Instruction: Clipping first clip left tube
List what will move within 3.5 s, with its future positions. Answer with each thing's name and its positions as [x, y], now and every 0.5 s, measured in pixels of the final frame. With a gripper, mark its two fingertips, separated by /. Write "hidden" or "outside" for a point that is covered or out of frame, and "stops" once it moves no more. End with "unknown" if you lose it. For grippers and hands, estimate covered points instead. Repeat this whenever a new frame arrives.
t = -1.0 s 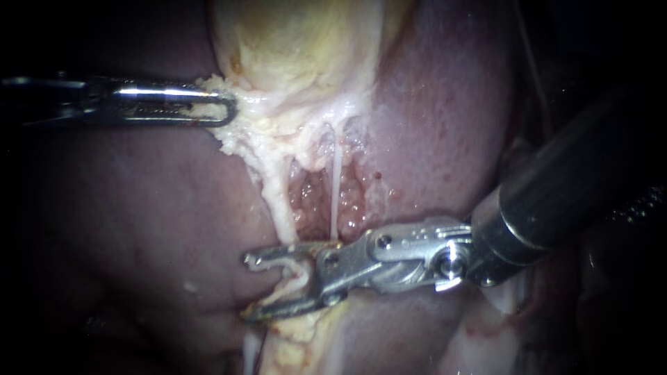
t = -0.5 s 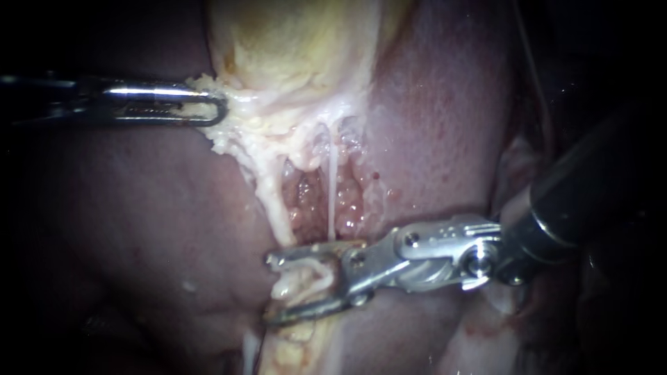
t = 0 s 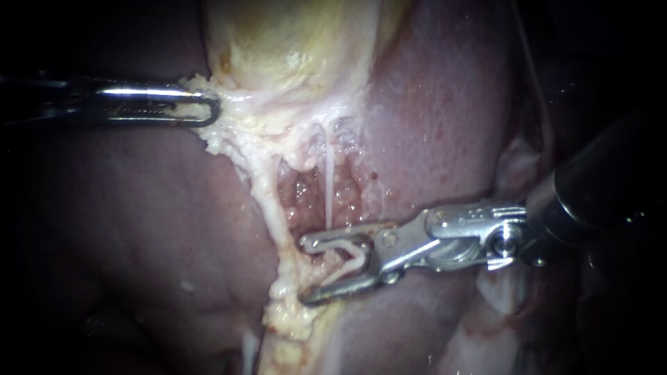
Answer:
white surgical clip: [342, 261] [354, 237] [324, 247] [292, 257] [279, 277] [267, 297] [270, 295] [267, 282]
thick white tissue tube: [274, 217] [273, 216] [273, 217] [267, 216] [259, 225] [251, 234] [257, 235] [259, 230]
right gripper: [300, 243]/[302, 299] [318, 220]/[317, 275] [295, 229]/[283, 282] [274, 233]/[251, 291] [246, 256]/[238, 314] [219, 279]/[224, 337] [225, 284]/[229, 324] [224, 277]/[225, 298]

